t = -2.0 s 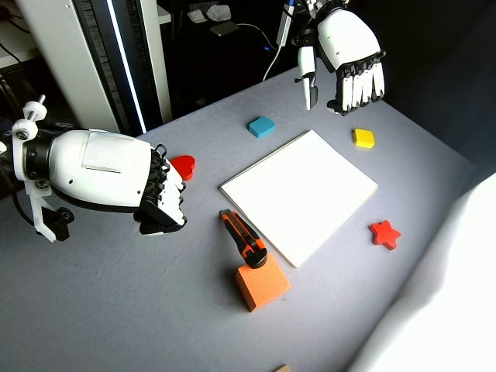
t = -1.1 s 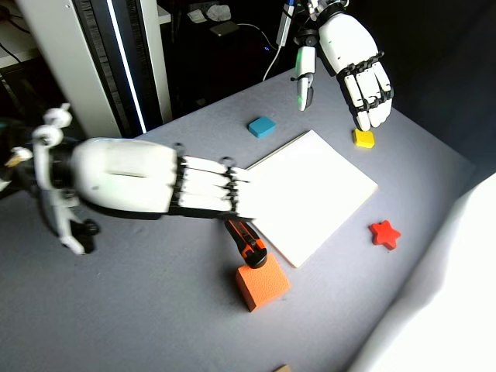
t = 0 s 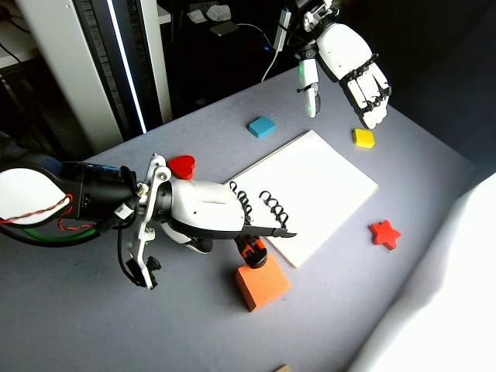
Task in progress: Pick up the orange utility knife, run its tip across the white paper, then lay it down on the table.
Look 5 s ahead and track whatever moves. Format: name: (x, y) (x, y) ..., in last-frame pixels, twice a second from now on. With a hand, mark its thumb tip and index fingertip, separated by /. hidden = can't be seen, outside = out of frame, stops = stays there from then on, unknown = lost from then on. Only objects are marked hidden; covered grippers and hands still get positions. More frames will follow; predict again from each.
orange and black utility knife: (244, 239) (244, 239) (244, 239) (244, 239) (244, 239) (244, 239) (242, 237) (237, 232) (237, 227) (242, 223) (258, 212)
orange cube: (263, 282) (263, 282) (263, 282) (263, 282) (263, 282) (263, 282) (258, 286) (243, 292) (243, 286) stops
left robot hand: (208, 247)/(294, 234) (215, 247)/(296, 229) (223, 248)/(303, 228) (229, 257)/(309, 236) (232, 256)/(309, 234) (233, 256)/(299, 242) (237, 256)/(269, 256) (240, 255)/(240, 262) (241, 254)/(237, 259) (244, 251)/(240, 256) (260, 243)/(255, 245)

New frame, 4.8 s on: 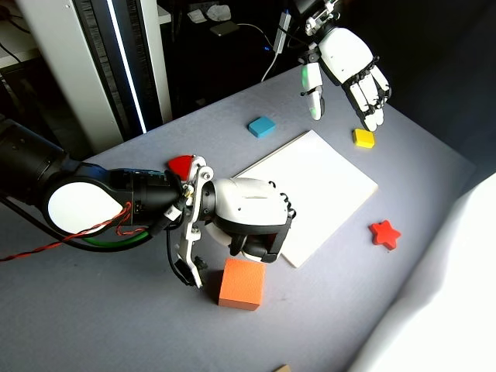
orange and black utility knife: (248, 219) (273, 202) (295, 179) (304, 170) (302, 173) (298, 180) (290, 186) (280, 193) (235, 203) (201, 218) (196, 230)
left robot hand: (250, 248)/(243, 254) (275, 236)/(273, 230) (296, 216)/(297, 203) (304, 208)/(308, 193) (302, 210)/(305, 195) (300, 216)/(301, 202) (291, 220)/(290, 211) (279, 223)/(277, 221) (231, 232)/(225, 237) (193, 244)/(187, 253) (183, 251)/(195, 267)
right robot hand: (317, 119)/(371, 129) (317, 119)/(371, 129) (315, 120)/(368, 132) (310, 122)/(361, 137) stops

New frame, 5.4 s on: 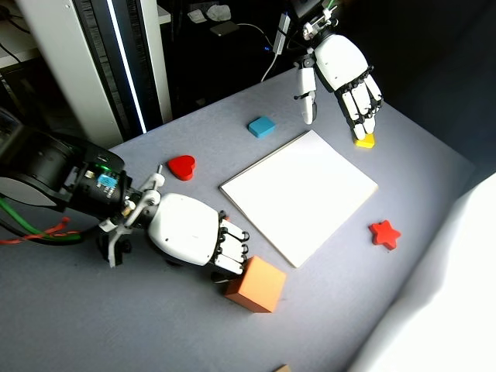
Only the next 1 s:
orange and black utility knife: (198, 239) (211, 253) (223, 267)
left robot hand: (182, 256)/(218, 279) (177, 243)/(207, 257) (171, 229)/(197, 236)
right robot hand: (309, 122)/(360, 138) (313, 120)/(351, 132) (318, 118)/(343, 126)

